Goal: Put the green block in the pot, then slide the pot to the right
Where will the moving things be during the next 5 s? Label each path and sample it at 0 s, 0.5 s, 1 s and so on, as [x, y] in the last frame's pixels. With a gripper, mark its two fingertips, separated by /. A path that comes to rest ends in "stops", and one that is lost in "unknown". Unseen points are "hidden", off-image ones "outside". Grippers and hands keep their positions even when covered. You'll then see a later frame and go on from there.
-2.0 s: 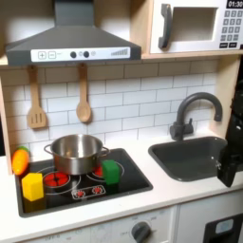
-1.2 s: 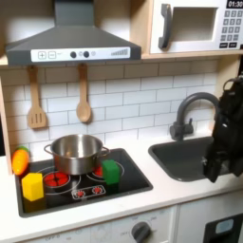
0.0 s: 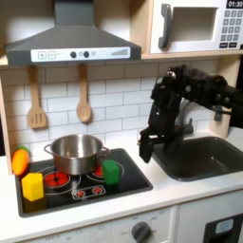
green block: [111, 172] [111, 172] [111, 172] [111, 172] [111, 172] [111, 172] [111, 172] [112, 172] [115, 173] [115, 171] [117, 157]
gripper: [146, 160]/[165, 156] [127, 158]/[146, 154] [110, 157]/[128, 153] [102, 162]/[121, 158] [103, 165]/[121, 162] [102, 170]/[119, 167] [102, 177]/[119, 174] [101, 178]/[119, 175] [107, 179]/[116, 176] [106, 177]/[116, 175] [108, 162]/[118, 160]

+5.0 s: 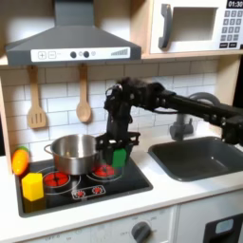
green block: [117, 157] [105, 138] [93, 131] [87, 132] [84, 140] [81, 144] [75, 149] [67, 156] [69, 156] [83, 158] [94, 159]
steel pot: [77, 154] [77, 154] [77, 154] [77, 154] [77, 154] [77, 154] [77, 154] [78, 154] [80, 155] [94, 157] [105, 158]
gripper: [108, 162]/[118, 160] [95, 141]/[105, 140] [81, 133]/[91, 132] [76, 132]/[85, 131] [73, 144]/[82, 142] [69, 146]/[78, 145] [66, 146]/[82, 144] [68, 150]/[86, 148] [74, 156]/[92, 153] [89, 155]/[108, 152] [101, 154]/[119, 152]

